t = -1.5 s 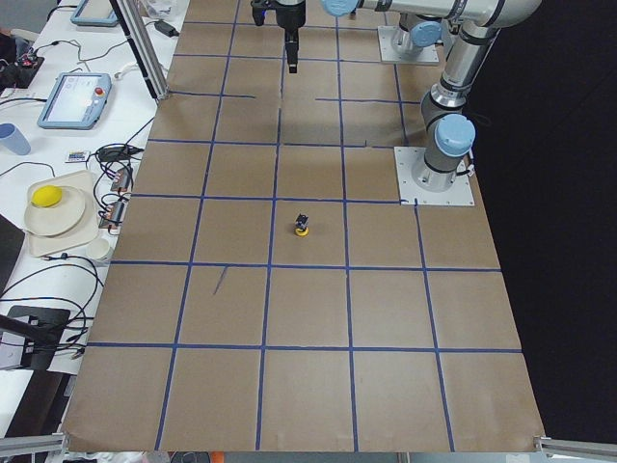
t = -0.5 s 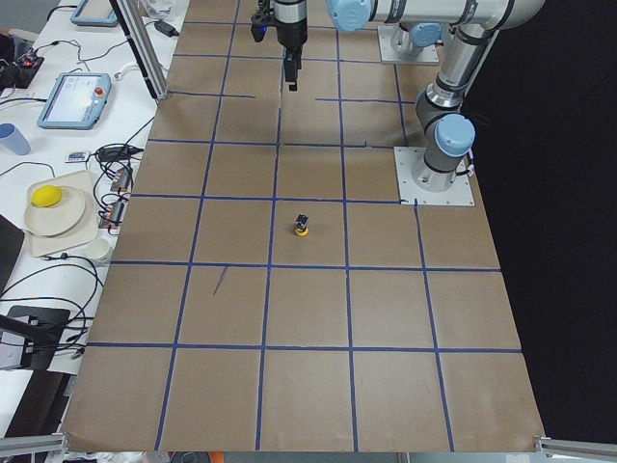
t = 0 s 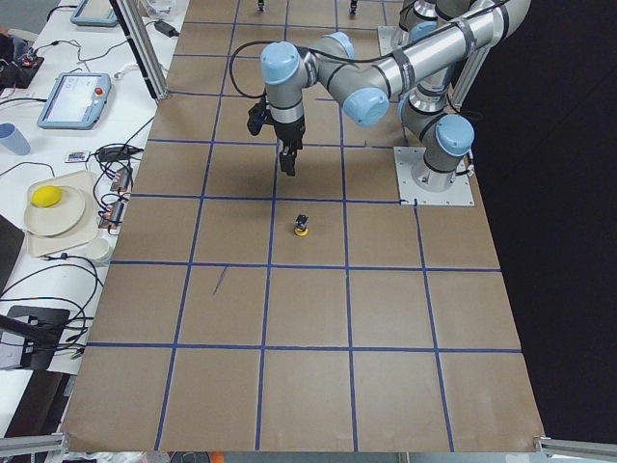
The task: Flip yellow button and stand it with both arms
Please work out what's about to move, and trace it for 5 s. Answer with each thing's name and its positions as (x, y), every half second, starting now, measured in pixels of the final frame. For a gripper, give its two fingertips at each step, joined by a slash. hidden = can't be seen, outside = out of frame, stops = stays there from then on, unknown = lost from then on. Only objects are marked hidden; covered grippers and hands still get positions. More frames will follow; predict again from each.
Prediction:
robot's left gripper: (293, 174)/(299, 150) (289, 207)/(300, 184) (290, 221)/(303, 199) (294, 225)/(307, 203) (294, 228)/(306, 207) (291, 233)/(304, 212) (294, 232)/(303, 218) (294, 217)/(299, 208) (278, 154)/(282, 143) (274, 81)/(276, 69) (278, 25)/(277, 12)
robot's right gripper: outside outside outside outside (290, 1)/outside (287, 1)/outside outside outside outside stops

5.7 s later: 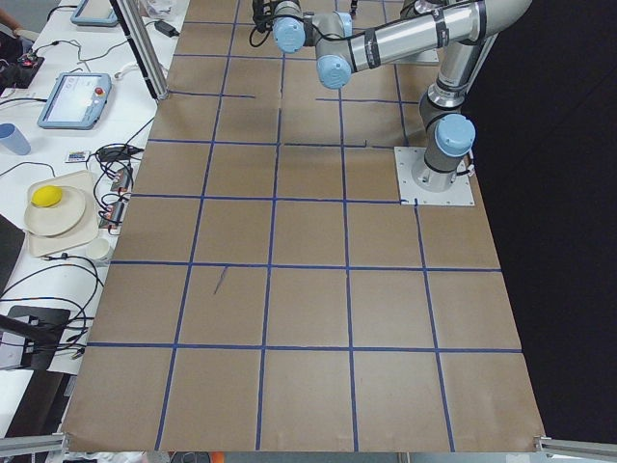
robot's left gripper: outside outside outside outside outside outside outside outside outside outside (289, 6)/outside

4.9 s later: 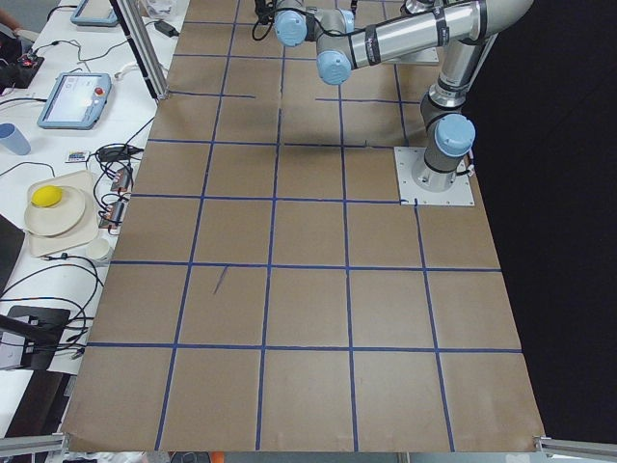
robot's left gripper: (291, 1)/outside (284, 32)/(278, 1) (279, 72)/(273, 45) (284, 103)/(281, 80) (292, 95)/(291, 75) (288, 79)/(291, 59) (283, 73)/(286, 53) stops

